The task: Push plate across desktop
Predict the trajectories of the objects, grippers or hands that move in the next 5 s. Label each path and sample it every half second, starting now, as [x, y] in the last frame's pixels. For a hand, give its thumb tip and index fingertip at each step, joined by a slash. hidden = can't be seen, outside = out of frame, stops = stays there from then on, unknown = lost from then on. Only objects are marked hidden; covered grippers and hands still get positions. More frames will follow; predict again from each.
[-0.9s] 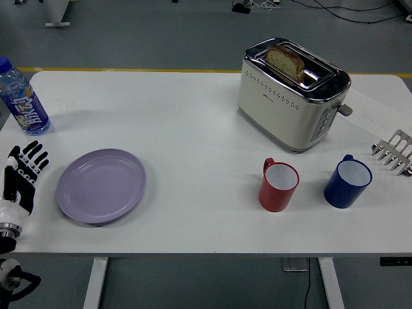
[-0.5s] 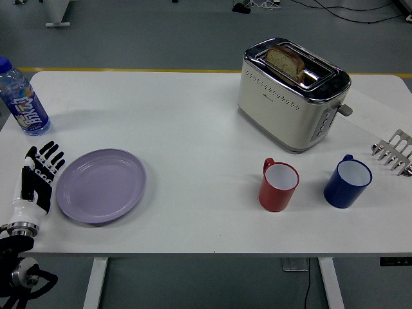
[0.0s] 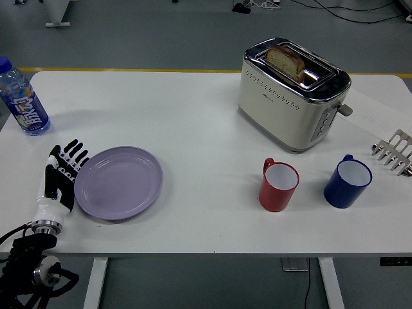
purple plate: [118, 183] [129, 185] [146, 191] [165, 199] [188, 207] [206, 212] [212, 213] stops
black and white robot hand: [58, 147]/[76, 141] [70, 148]/[89, 143] [89, 151]/[108, 147] [111, 154]/[130, 150] [134, 154]/[155, 151] [152, 153]/[174, 151] [155, 152]/[176, 150] [120, 139]/[141, 137] [57, 127]/[81, 125] [8, 125]/[33, 122] [0, 125]/[12, 120]

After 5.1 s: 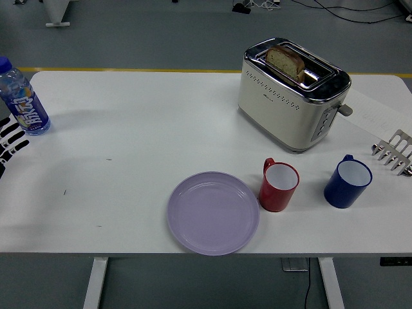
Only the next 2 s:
black and white robot hand: [0, 125]/[8, 120] [0, 127]/[2, 122] [0, 131]/[5, 126] stops

